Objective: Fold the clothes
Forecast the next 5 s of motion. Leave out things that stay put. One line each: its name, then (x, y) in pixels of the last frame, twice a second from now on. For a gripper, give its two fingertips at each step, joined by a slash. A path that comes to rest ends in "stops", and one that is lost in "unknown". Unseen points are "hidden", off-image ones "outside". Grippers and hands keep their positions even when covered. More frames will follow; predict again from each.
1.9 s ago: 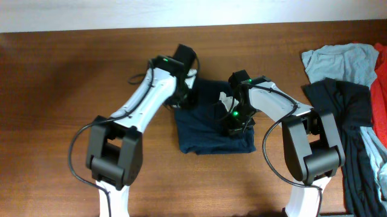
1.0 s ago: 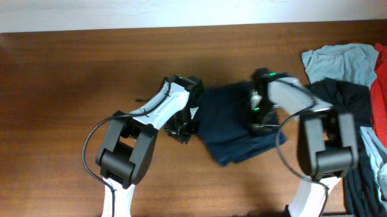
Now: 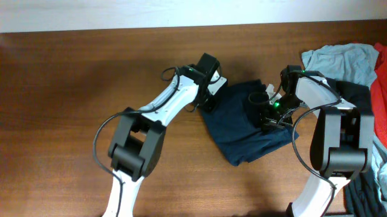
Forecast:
folded navy blue garment: (247, 121) (246, 121) (242, 121) (240, 121) (240, 121) (238, 118) (187, 90) (118, 86) (86, 97) (73, 103) (71, 104)
robot's left gripper: (209, 107)/(211, 108) (197, 105)/(198, 105) (183, 98)/(188, 99) (176, 106)/(197, 105) (195, 127)/(216, 122) (211, 118)/(211, 118) (156, 95)/(156, 95) (84, 104)/(85, 104) (63, 126)/(63, 126) (53, 133)/(53, 133) (47, 152)/(51, 133)
robot's right gripper: (256, 127)/(262, 128) (277, 134)/(283, 136) (276, 118)/(285, 121) (273, 116)/(283, 120) (273, 116)/(284, 120) (273, 116)/(284, 120) (273, 116)/(284, 120) (273, 118)/(284, 122) stops

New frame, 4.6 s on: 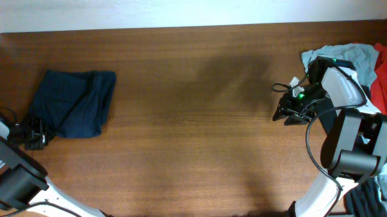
robot's left gripper: (54, 136)/(53, 131) (38, 149)/(42, 129) (93, 82)/(123, 84) (110, 92)/(146, 104) (110, 92)/(146, 104) (109, 93)/(146, 104) (109, 93)/(146, 104) (109, 93)/(146, 104) (109, 93)/(146, 104) (100, 98)/(139, 109) (116, 139)/(149, 148)
robot's right gripper: (273, 120)/(284, 124) (273, 120)/(284, 124) (284, 77)/(295, 78) (290, 104)/(324, 94) (292, 102)/(327, 94) (285, 140)/(321, 134) (263, 153)/(292, 145) stops

